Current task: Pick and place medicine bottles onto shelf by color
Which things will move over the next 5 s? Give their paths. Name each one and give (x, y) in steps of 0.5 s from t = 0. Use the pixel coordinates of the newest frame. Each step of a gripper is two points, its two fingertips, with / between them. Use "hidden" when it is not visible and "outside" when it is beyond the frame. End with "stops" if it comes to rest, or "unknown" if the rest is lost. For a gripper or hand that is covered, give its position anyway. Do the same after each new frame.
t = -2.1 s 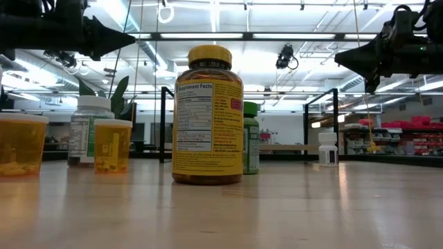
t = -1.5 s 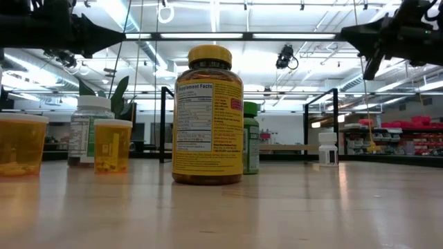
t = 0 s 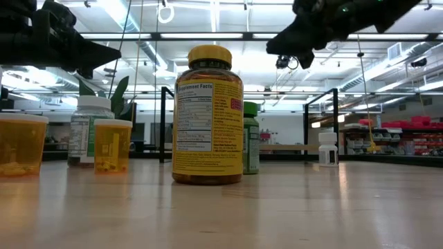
robot's right gripper: (266, 47)/(266, 52) (260, 69)/(260, 78) (231, 86)/(234, 95) (215, 105)/(218, 111) (226, 118)/(229, 122) (229, 127)/(231, 129) (218, 95)/(221, 100) (223, 96)/(227, 99) (220, 96)/(225, 99) (216, 110)/(221, 113) (215, 118)/(219, 121)

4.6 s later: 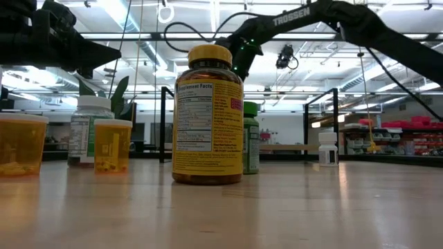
robot's right gripper: (215, 112)/(220, 115) (214, 119)/(218, 121) (211, 114)/(218, 117) (210, 81)/(218, 87) (193, 41)/(198, 52) (194, 41)/(196, 55) (207, 37)/(205, 54) (227, 56)/(222, 72) (251, 93)/(239, 104) (251, 110)/(238, 118) (250, 136)/(238, 139)

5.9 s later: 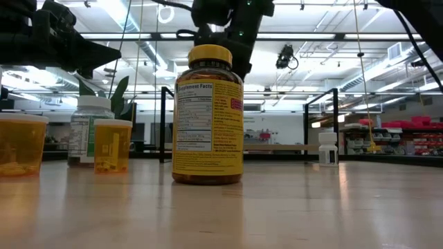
robot's right gripper: (220, 105)/(222, 108) (215, 107)/(220, 109) (217, 102)/(223, 105) (218, 117)/(224, 118) (214, 117)/(220, 119) (215, 123)/(221, 125) (214, 124)/(222, 125) (217, 106)/(225, 107) (200, 86)/(208, 87) (198, 86)/(204, 87) (192, 93)/(197, 93)

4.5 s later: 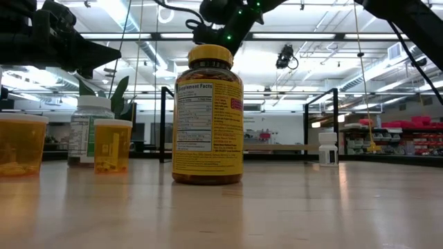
robot's right gripper: (198, 86)/(204, 87) (192, 93)/(197, 93) (193, 97)/(199, 97) (198, 100)/(203, 100) (197, 102)/(203, 102) (199, 105)/(207, 102) (206, 109)/(213, 106) (187, 82)/(193, 85) (180, 38)/(179, 58) (190, 30)/(183, 67) (206, 61)/(193, 84)

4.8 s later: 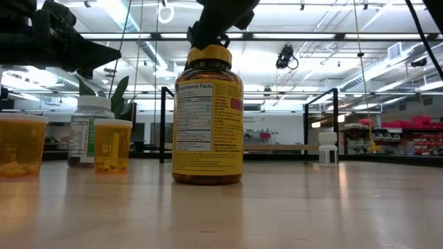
large yellow supplement bottle: (208, 116) (209, 116) (220, 107) (233, 96) (246, 86) (253, 99) (255, 116) (252, 119) stops
robot's right gripper: (202, 45)/(189, 77) (209, 67)/(198, 85) (208, 71)/(201, 84) (228, 65)/(223, 74) (239, 60)/(238, 67) (245, 80)/(249, 83) (246, 98)/(251, 100) (243, 102)/(249, 104) (241, 101)/(247, 103) (240, 100)/(247, 104) (242, 75)/(249, 79)

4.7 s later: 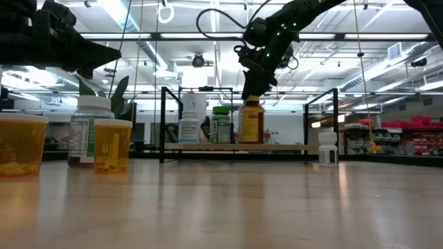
robot's left gripper: (121, 55)/(120, 54) (121, 55)/(120, 54) (121, 55)/(120, 54) (121, 55)/(120, 54) (121, 55)/(120, 54) (121, 51)/(120, 50) (122, 45)/(122, 44) (133, 52)/(130, 46) (114, 70)/(111, 65) (79, 99)/(66, 89) (97, 123)/(85, 116)
robot's right gripper: (241, 97)/(249, 101) (236, 58)/(242, 64) (212, 22)/(217, 35) outside/(215, 11) (256, 8)/(253, 19) outside outside outside/(344, 14) (354, 7)/(342, 21) stops

